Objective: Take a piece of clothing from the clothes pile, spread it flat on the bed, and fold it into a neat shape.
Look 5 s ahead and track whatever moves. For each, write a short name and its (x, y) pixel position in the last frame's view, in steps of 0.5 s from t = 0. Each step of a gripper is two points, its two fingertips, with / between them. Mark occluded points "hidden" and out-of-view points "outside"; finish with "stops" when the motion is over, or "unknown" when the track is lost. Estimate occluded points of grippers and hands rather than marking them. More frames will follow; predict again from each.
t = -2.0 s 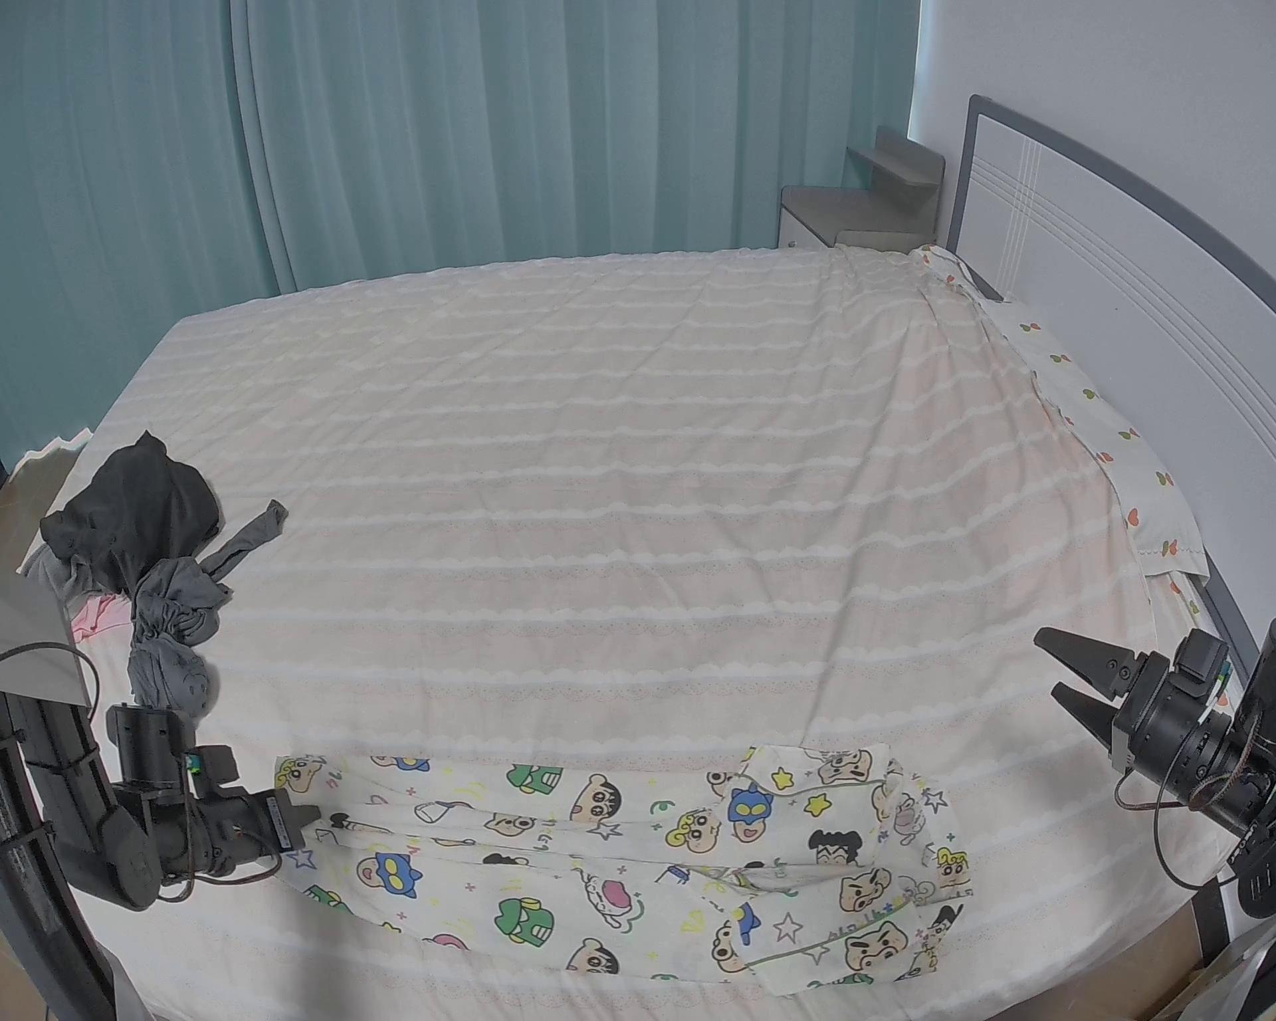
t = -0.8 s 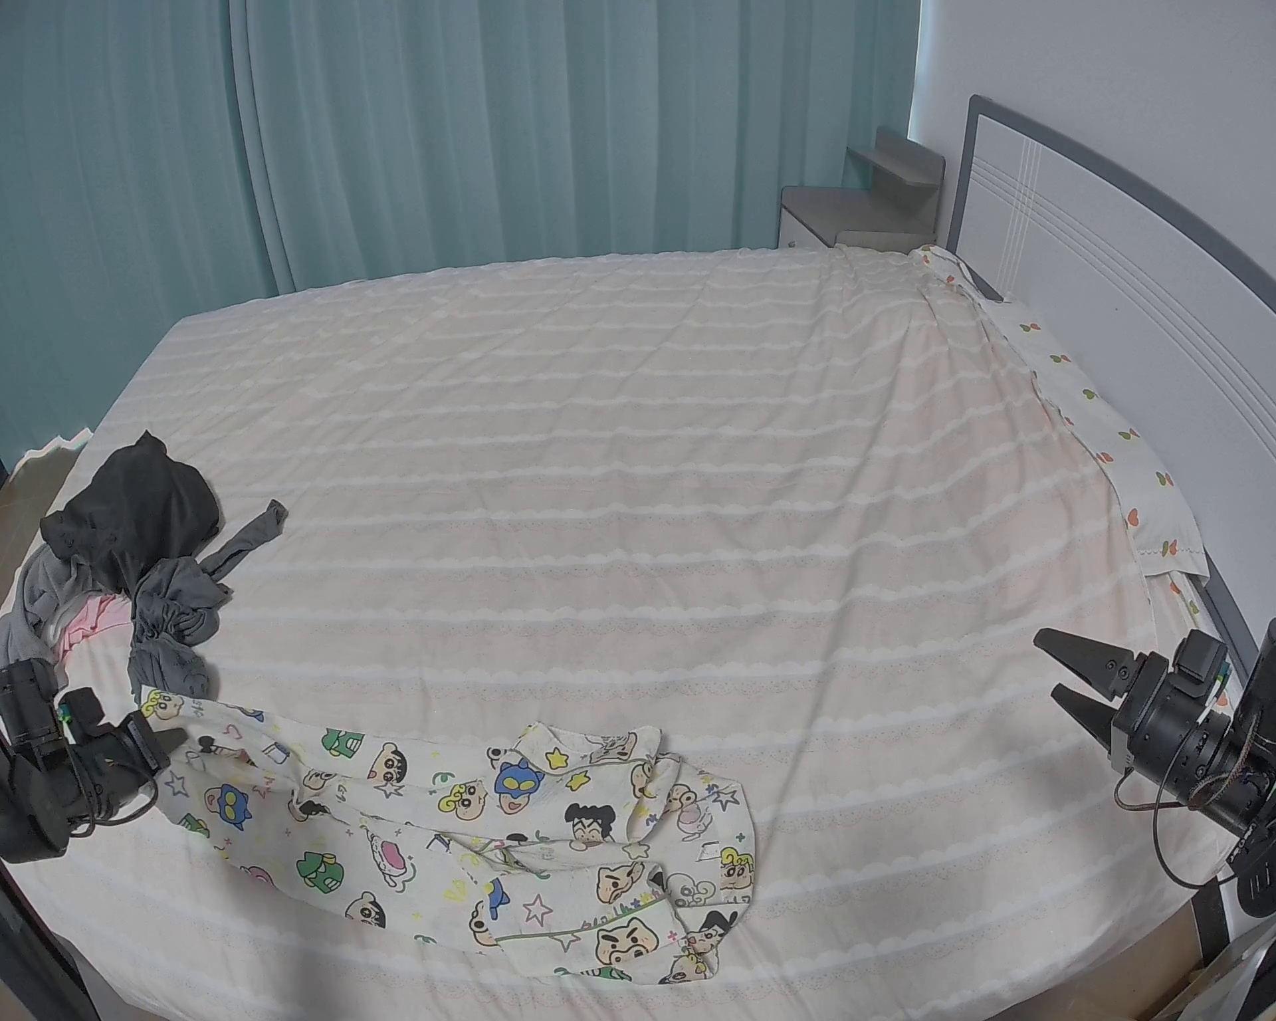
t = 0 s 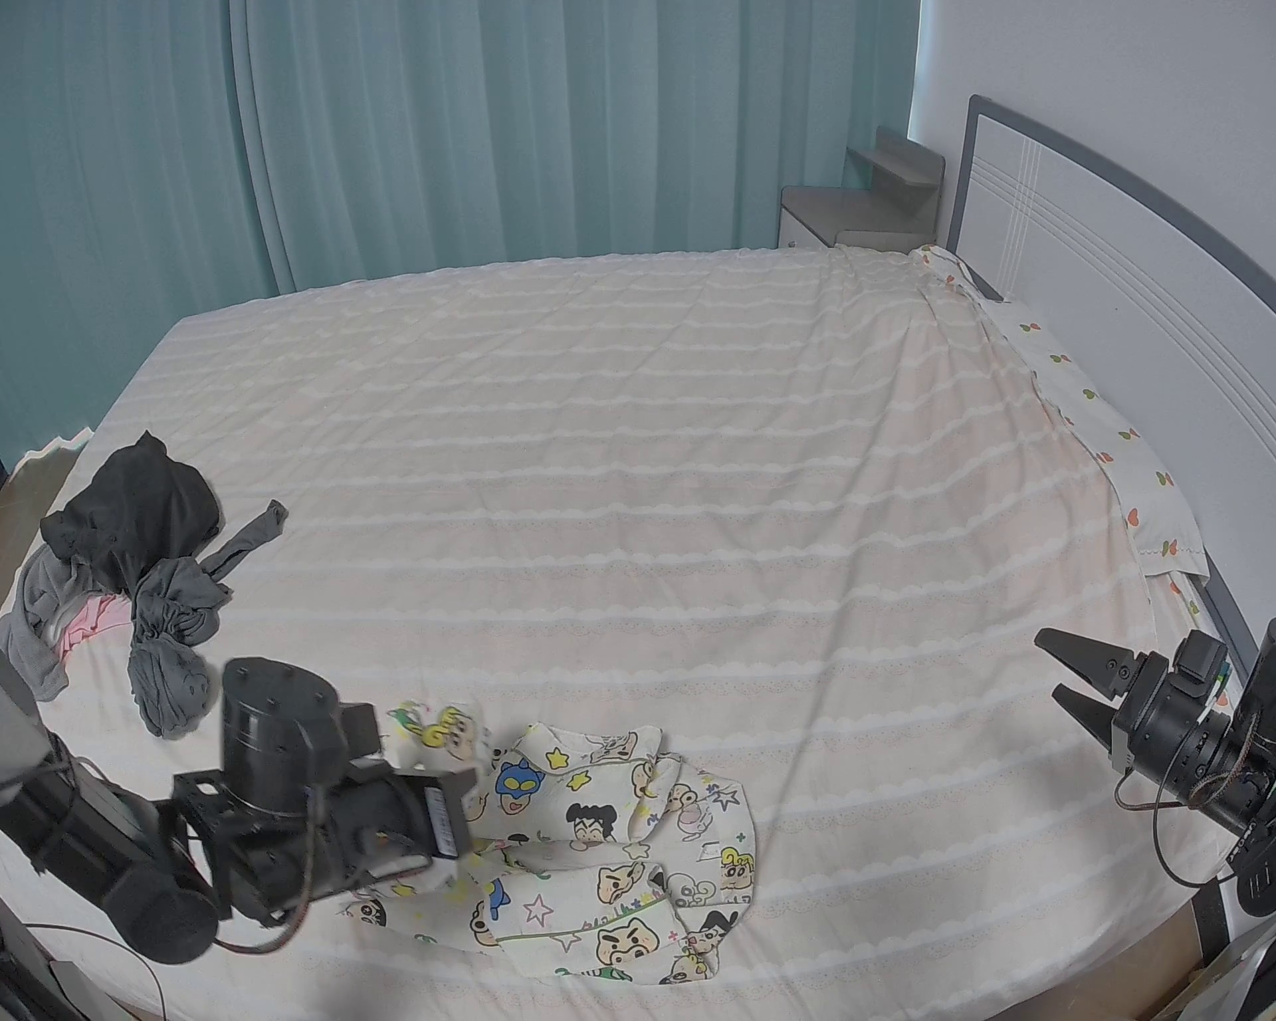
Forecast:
white cartoon-print garment: (538, 849) (570, 855) stops
robot's left gripper: (458, 771)/(465, 771) (628, 839)/(636, 840) (627, 816)/(656, 817) (554, 761)/(669, 749) (438, 811)/(525, 787) (395, 909)/(426, 863) (388, 926)/(420, 877) stops
robot's right gripper: (1045, 627)/(1059, 682) (1045, 627)/(1059, 682) (1045, 627)/(1059, 682) (1040, 635)/(1055, 690) (940, 662)/(969, 712) (740, 695)/(805, 739) (667, 754)/(741, 788) (658, 767)/(730, 799) (716, 800)/(720, 802) (754, 809)/(758, 810) (756, 770)/(760, 771)

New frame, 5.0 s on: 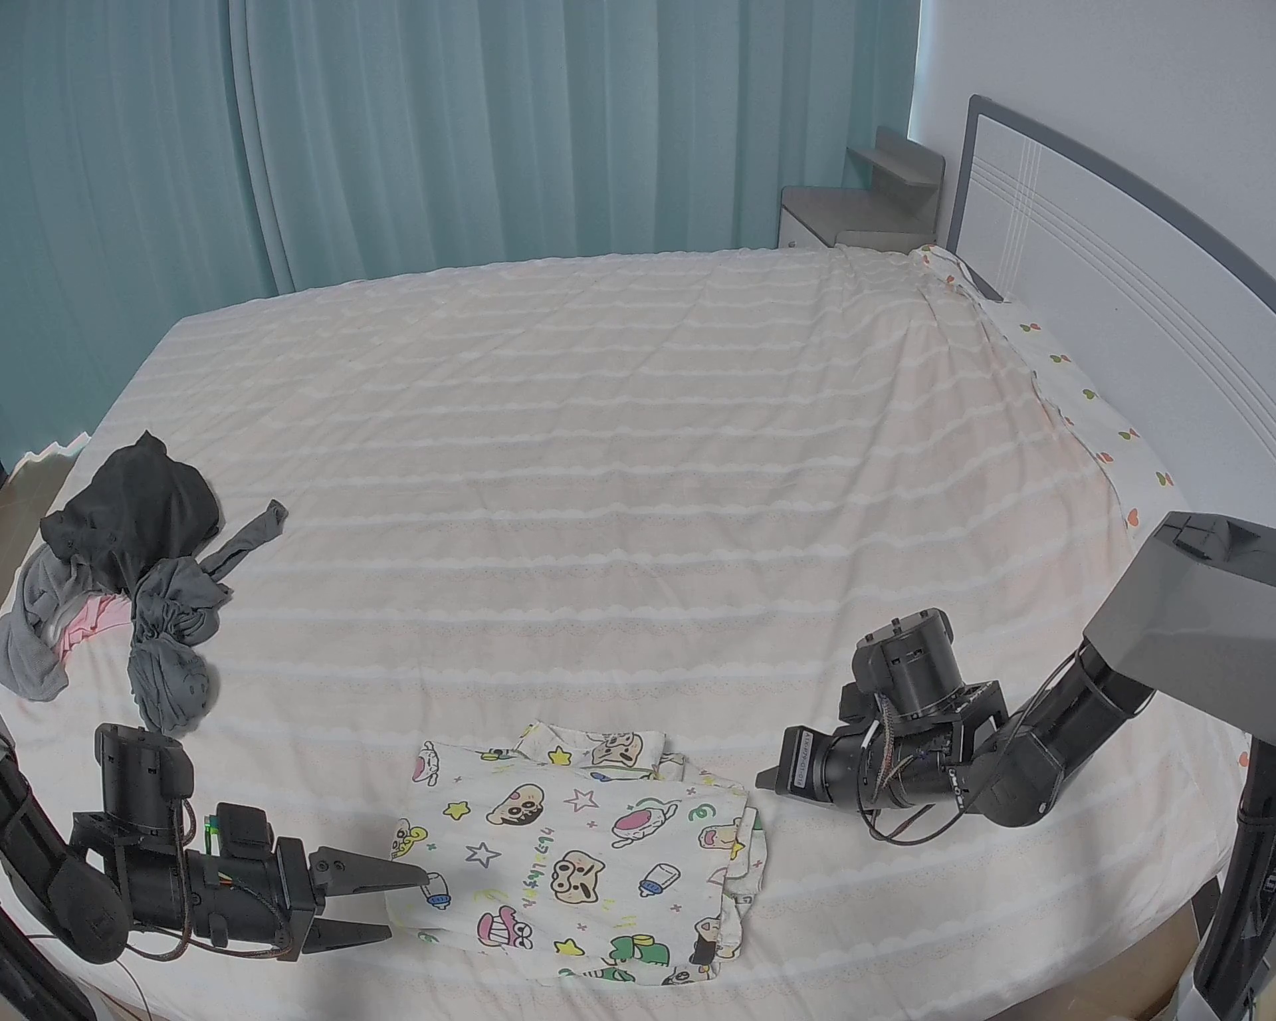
white cartoon-print garment: (576, 855) (576, 855) (576, 855) (577, 854) (578, 852) (580, 848) (580, 849) (580, 835) (582, 794) (584, 762) (584, 760)
robot's right gripper: (756, 770)/(760, 771) (697, 740)/(776, 766) (676, 770)/(757, 783) (708, 788)/(711, 789) (712, 738)/(715, 739) (720, 716)/(724, 716) (704, 702)/(785, 721) (683, 786)/(772, 792) (659, 823)/(750, 823) (654, 780)/(746, 783) (623, 779)/(716, 781)

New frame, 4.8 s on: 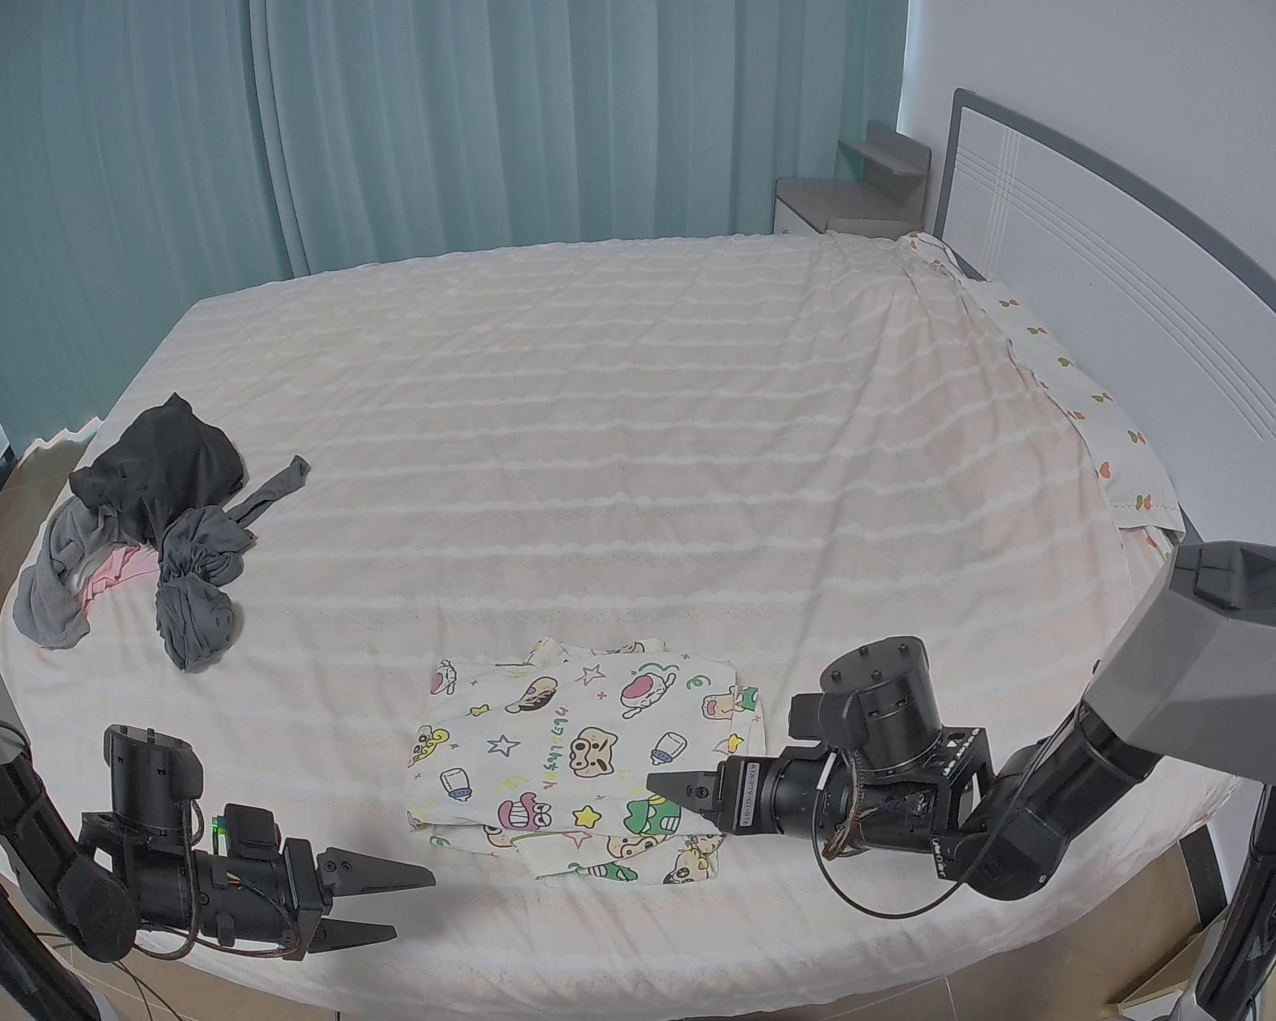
white cartoon-print garment: (584, 760) (584, 760) (584, 760) (584, 760) (580, 794) (573, 847) stops
robot's left gripper: (392, 929)/(426, 879) (392, 929)/(425, 879) (390, 927)/(423, 877) (356, 829)/(393, 764) (369, 786)/(409, 726) (341, 799)/(406, 785) (362, 844)/(429, 833) (385, 848)/(452, 833) (393, 849)/(463, 834) (400, 854)/(471, 840) (437, 847)/(441, 846)
robot's right gripper: (650, 769)/(742, 773) (601, 799)/(694, 799) (632, 827)/(724, 827) (671, 819)/(765, 820) (702, 792)/(794, 799) (704, 796)/(794, 804) (688, 805)/(775, 812) (672, 821)/(760, 826) (649, 827)/(738, 834) (634, 832)/(724, 838) (674, 835)/(680, 835)

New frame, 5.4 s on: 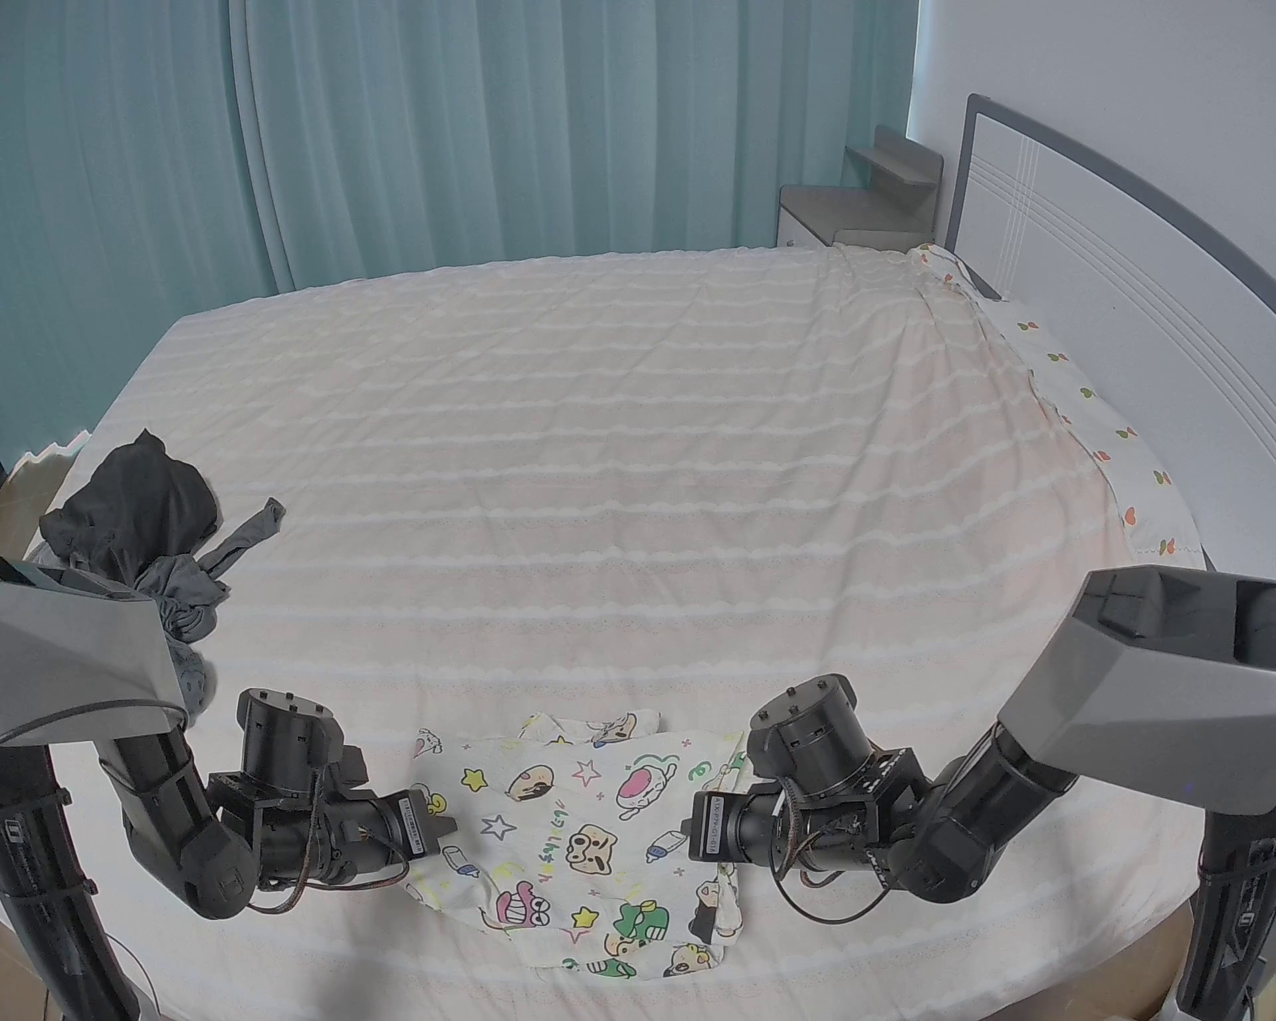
white cartoon-print garment: (576, 842) (590, 840) (604, 838) (614, 835) (620, 835) (615, 849) (610, 857) stops
robot's left gripper: (446, 822)/(451, 821) (458, 820)/(463, 818) (474, 820)/(479, 819) (495, 821)/(500, 819) (496, 821)/(501, 820) (480, 836)/(505, 830) (410, 865)/(493, 844) (416, 824)/(485, 777) (448, 871)/(522, 839) (428, 914)/(506, 892) (418, 848)/(491, 816)
robot's right gripper: (682, 817)/(688, 818) (687, 807)/(694, 808) (697, 806)/(703, 807) (712, 806)/(718, 806) (718, 806)/(724, 806) (707, 817)/(735, 820) (722, 795)/(811, 808) (706, 746)/(797, 763) (669, 774)/(759, 786) (708, 743)/(790, 762) (765, 695)/(844, 723)

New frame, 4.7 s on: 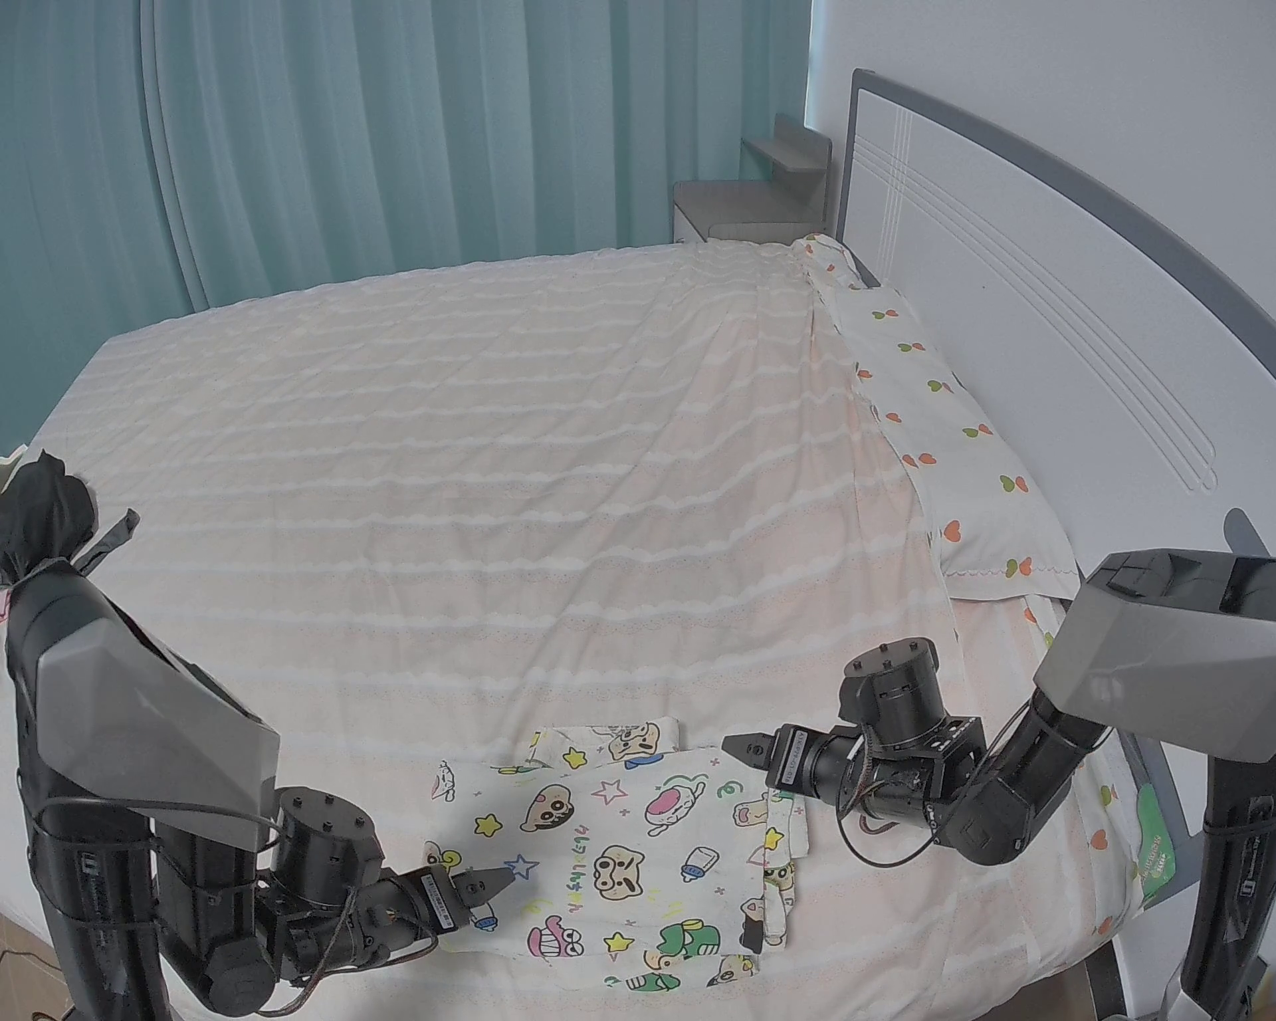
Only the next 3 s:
robot's left gripper: (429, 900)/(506, 875) (390, 804)/(463, 771) (270, 773)/(354, 746) (56, 772)/(122, 755) (41, 842)/(119, 876) (59, 860)/(146, 905) (62, 861)/(151, 909)
robot's right gripper: (726, 733)/(806, 755) (823, 656)/(904, 689) (1050, 618)/(1117, 655) (1210, 703)/(1256, 718) (1230, 813)/outside (1203, 856)/(1271, 797) (1206, 852)/(1272, 798)

